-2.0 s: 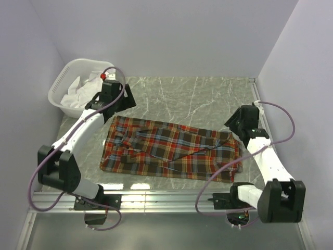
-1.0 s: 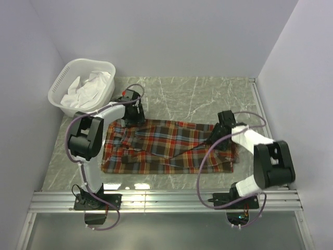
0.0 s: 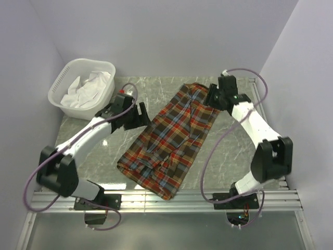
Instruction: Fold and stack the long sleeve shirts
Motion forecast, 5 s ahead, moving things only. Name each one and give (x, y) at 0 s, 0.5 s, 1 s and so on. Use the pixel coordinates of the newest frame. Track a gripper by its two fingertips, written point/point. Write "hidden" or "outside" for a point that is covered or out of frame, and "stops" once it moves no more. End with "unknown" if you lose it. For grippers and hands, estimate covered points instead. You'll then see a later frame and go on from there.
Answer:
plaid long sleeve shirt: (170, 140) (171, 139) (174, 137) (178, 134) stops
robot's left gripper: (137, 127)/(151, 123) (143, 132)/(151, 131) (147, 140)/(155, 135) (144, 146)/(155, 138) (142, 158)/(152, 153) (140, 152)/(152, 148) (143, 117)/(152, 112) (149, 113)/(157, 109) (156, 111)/(158, 110) stops
robot's right gripper: (204, 104)/(212, 106) (198, 128)/(204, 130) (191, 110)/(196, 112) (192, 104)/(200, 106) (189, 130)/(196, 132) (168, 161)/(175, 162) (165, 171)/(172, 172) (163, 175)/(169, 176) (162, 175)/(168, 176) (167, 175)/(167, 175) (169, 179)/(169, 179)

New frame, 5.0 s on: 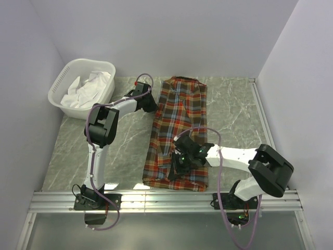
plaid long sleeve shirt: (178, 134) (180, 136) (181, 136) (181, 138) (181, 139) (181, 139) (182, 139) (181, 134) (181, 127) stops
robot's left gripper: (157, 110)/(158, 109) (149, 111)/(157, 108) (156, 129)/(160, 127) (156, 159)/(158, 158) (154, 171)/(158, 170) (159, 184)/(163, 184) (161, 162)/(168, 163) (163, 142)/(170, 141) (163, 128)/(170, 127) (143, 141)/(158, 137) (139, 164)/(152, 160)
robot's right gripper: (169, 179)/(169, 179) (173, 183)/(173, 183) (174, 183)/(174, 183) (175, 183)/(175, 183) (175, 183)/(175, 183) (174, 172)/(181, 171) (191, 153)/(200, 155) (187, 145)/(194, 146) (186, 130)/(194, 131) (196, 140)/(210, 144) (201, 165)/(212, 170)

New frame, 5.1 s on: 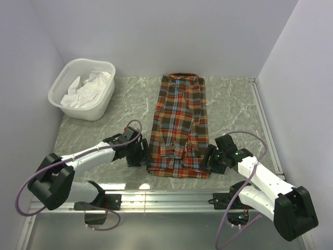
plaid long sleeve shirt: (181, 127) (180, 127) (180, 128) (179, 130) (178, 118) (178, 112) stops
robot's left gripper: (141, 165)/(153, 161) (147, 167)/(153, 165) (150, 169)/(150, 169) (147, 164)/(147, 164) (154, 126)/(154, 126) (156, 111)/(156, 111) (156, 109)/(157, 108) (147, 101)/(159, 95) (145, 98)/(158, 93) (137, 124)/(150, 119) (131, 133)/(145, 127)
robot's right gripper: (200, 165)/(210, 170) (199, 165)/(208, 169) (203, 170)/(203, 170) (202, 166)/(202, 166) (198, 138)/(198, 138) (199, 122)/(199, 122) (197, 117)/(198, 118) (200, 104)/(208, 107) (192, 111)/(197, 112) (188, 115)/(192, 115) (181, 109)/(186, 107)

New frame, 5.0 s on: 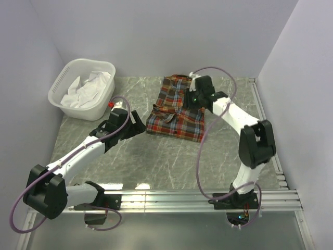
plaid long sleeve shirt: (178, 109) (178, 109) (178, 109) (178, 109) (179, 109) (179, 108) (179, 108) (178, 109) (175, 113) (170, 120) (168, 121)
robot's left gripper: (132, 133)/(145, 127) (128, 134)/(142, 128) (114, 129)/(130, 122) (110, 129)/(126, 122) (110, 130)/(126, 123) (115, 131)/(130, 124) (146, 113)/(158, 108) (155, 128)/(161, 125) (150, 140)/(157, 137) (148, 131)/(156, 128) (157, 123)/(160, 122)
robot's right gripper: (183, 107)/(188, 106) (167, 122)/(173, 118) (166, 125)/(170, 118) (168, 118)/(169, 118) (177, 100)/(177, 100) (179, 102)/(186, 100) (196, 99)/(202, 100) (195, 112)/(197, 114) (191, 109)/(195, 111) (172, 125)/(177, 128) (171, 136)/(176, 139)

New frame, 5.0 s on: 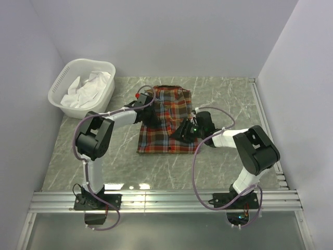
robot's left gripper: (156, 124)/(160, 123) (147, 119)/(159, 114) (146, 147)/(148, 146) (143, 148)/(143, 148) (153, 135)/(157, 133) (153, 149)/(153, 148) (147, 140)/(152, 137) (148, 140)/(149, 138) (144, 126)/(147, 124) (147, 124)/(148, 122) (140, 118)/(145, 113)
robot's right gripper: (171, 136)/(175, 138) (170, 128)/(175, 130) (160, 141)/(164, 144) (162, 145)/(165, 148) (170, 140)/(174, 141) (180, 148)/(183, 151) (181, 136)/(183, 138) (182, 136)/(184, 139) (181, 118)/(184, 121) (183, 120)/(184, 124) (186, 116)/(189, 118)

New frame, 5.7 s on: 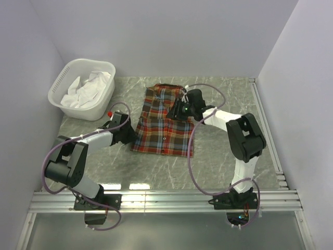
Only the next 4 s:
robot's left gripper: (134, 139)/(138, 137) (137, 138)/(138, 137) (138, 137)/(138, 137) (138, 138)/(138, 137) (135, 140)/(138, 139) (131, 128)/(140, 122) (143, 126)/(146, 124) (133, 110)/(147, 104) (144, 104)/(156, 103)
robot's right gripper: (166, 117)/(170, 118) (163, 122)/(167, 123) (163, 119)/(163, 119) (166, 119)/(166, 119) (167, 119)/(168, 120) (171, 118)/(176, 120) (179, 140)/(184, 142) (181, 142)/(187, 143) (169, 146)/(176, 146)

